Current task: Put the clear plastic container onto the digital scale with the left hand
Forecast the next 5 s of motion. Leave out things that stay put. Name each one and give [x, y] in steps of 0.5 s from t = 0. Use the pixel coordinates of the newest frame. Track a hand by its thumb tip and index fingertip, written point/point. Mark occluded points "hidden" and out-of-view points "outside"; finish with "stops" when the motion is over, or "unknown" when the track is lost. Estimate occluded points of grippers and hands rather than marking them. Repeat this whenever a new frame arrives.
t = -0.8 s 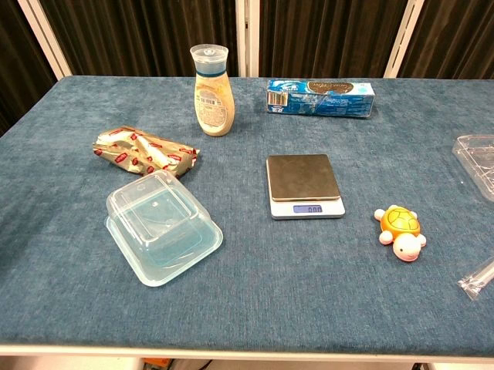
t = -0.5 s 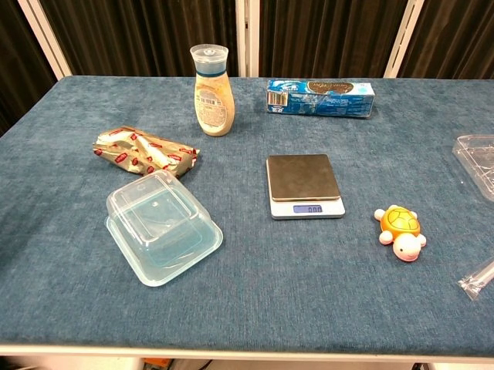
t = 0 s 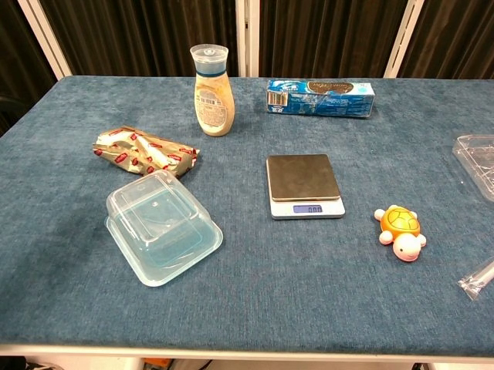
clear plastic container with light blue lid: [162, 227] [162, 227] [162, 227] [164, 228] [178, 222] [234, 179] [283, 158] [301, 162] [302, 157] [302, 152] [302, 152]
left robot hand: outside [83, 253]/[174, 158] [105, 260]/[194, 182] [124, 265]/[209, 197] [144, 258]/[221, 185] [205, 212]/[272, 141] [261, 187]/[318, 124] [284, 188]/[340, 124] [287, 185]/[346, 123] [196, 171]/[243, 94] [76, 158]/[107, 55]

